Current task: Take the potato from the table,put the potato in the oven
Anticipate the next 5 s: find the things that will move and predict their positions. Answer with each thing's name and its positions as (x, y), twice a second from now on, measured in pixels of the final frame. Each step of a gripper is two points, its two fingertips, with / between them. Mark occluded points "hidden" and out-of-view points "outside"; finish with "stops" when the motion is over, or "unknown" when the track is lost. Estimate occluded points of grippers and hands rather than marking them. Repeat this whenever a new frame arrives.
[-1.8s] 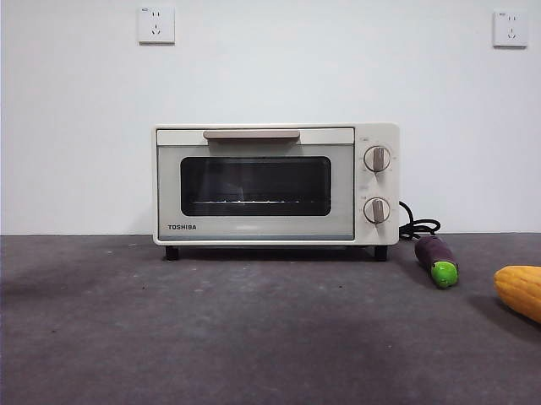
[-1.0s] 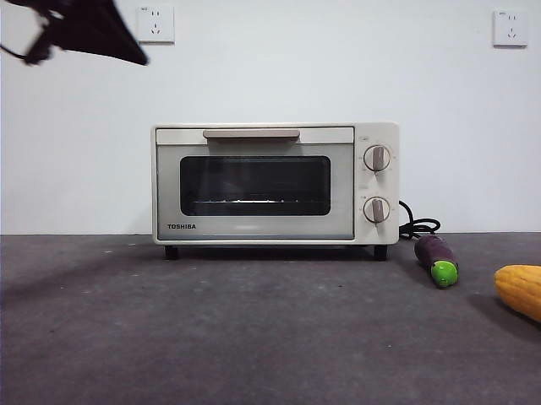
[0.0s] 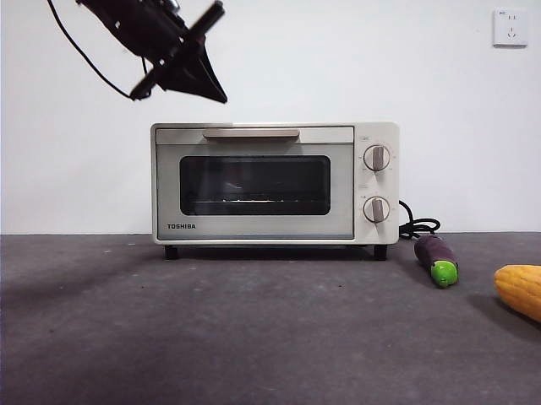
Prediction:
oven door with glass window: (254, 184) (254, 184) (254, 183) (251, 187) (250, 192) (249, 203) (248, 213) (246, 235) (245, 246) stops
left gripper: (224, 103)/(227, 100) (226, 128)/(230, 126) (233, 131)/(237, 129) (245, 148)/(250, 146) (238, 159)/(244, 156) (245, 191)/(251, 189) (244, 217)/(250, 216) (234, 234)/(240, 233) (252, 158)/(259, 157) outside outside

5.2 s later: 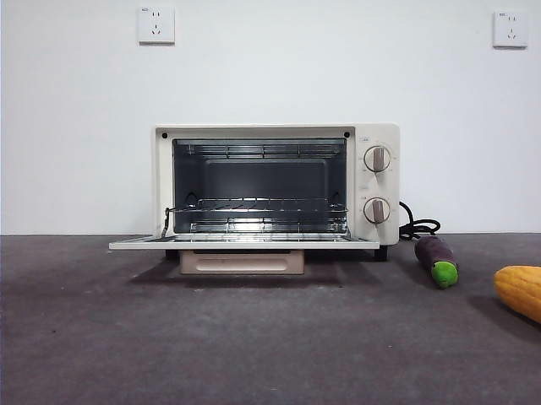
brown potato: hidden hidden hidden hidden hidden hidden (3, 71) (44, 18) hidden hidden (344, 4)
right gripper: outside outside outside outside outside outside (0, 64)/(14, 84) (6, 11)/(81, 30) outside outside outside

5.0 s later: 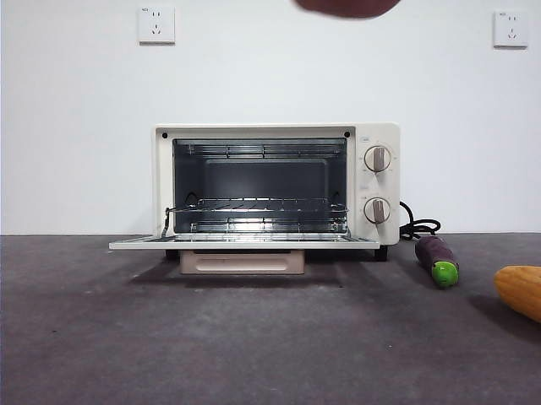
brown potato: (346, 3) (293, 51) (295, 133) (258, 163) (267, 173) (269, 186) (268, 186) (264, 188) stops
left gripper: outside outside outside outside outside outside outside outside outside (77, 8)/(84, 3) (91, 61)/(97, 56)
right gripper: outside (263, 56)/(332, 71) (271, 136)/(324, 150) (236, 168)/(282, 178) (247, 177)/(288, 186) (250, 190)/(289, 198) (239, 187)/(293, 201) (244, 144)/(317, 158) outside outside outside

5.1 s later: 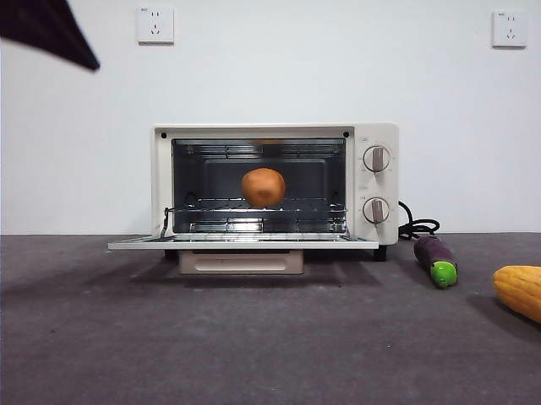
oven door with glass window: (245, 246) (245, 246) (245, 246) (245, 246) (246, 240) (247, 220) (249, 206) (251, 194) (253, 185) stops
brown potato: (264, 188) (264, 188) (264, 188) (264, 188) (264, 186) (265, 181) (265, 177) (265, 176) (265, 177) (266, 183) (266, 183)
left gripper: (94, 71)/(100, 65) (91, 194)/(96, 189) (84, 270)/(89, 265) (106, 262)/(110, 258) (119, 251)/(122, 246) (131, 237)/(134, 232) (144, 215)/(146, 211) (156, 189)/(158, 185) (163, 156)/(165, 152) (166, 141)/(167, 138) (176, 121)/(178, 118)

